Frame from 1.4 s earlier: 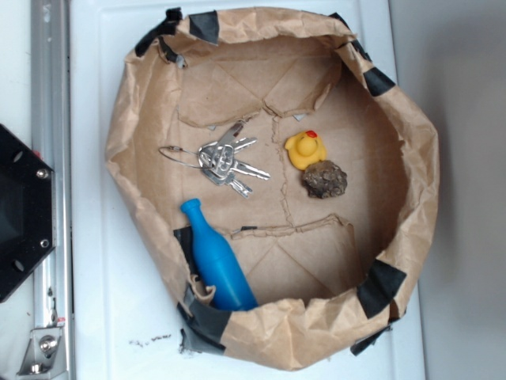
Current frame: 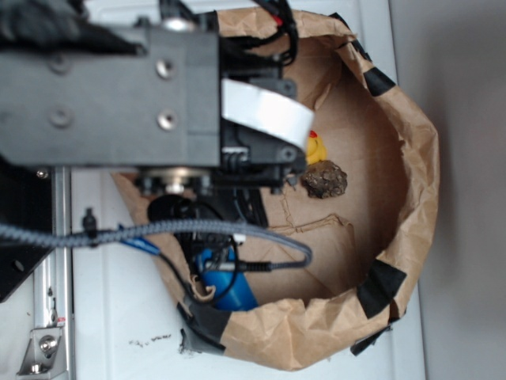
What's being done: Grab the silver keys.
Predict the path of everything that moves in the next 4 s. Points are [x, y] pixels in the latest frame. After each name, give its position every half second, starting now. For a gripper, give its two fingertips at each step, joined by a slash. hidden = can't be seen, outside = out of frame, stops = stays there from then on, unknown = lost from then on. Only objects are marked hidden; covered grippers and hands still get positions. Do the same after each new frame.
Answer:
blue plastic bottle: [219, 263] [219, 263] [219, 263] [221, 265] [201, 268] [201, 270] [217, 269] [224, 264] [224, 264]
robot's right gripper: [221, 110]/[222, 203] [235, 110]/[227, 186] [229, 123]/[224, 191] [222, 126]/[212, 193] [210, 125]/[197, 190] [205, 132]/[194, 180] [199, 147]/[195, 168] [197, 147]/[193, 165] [232, 130]/[233, 151]

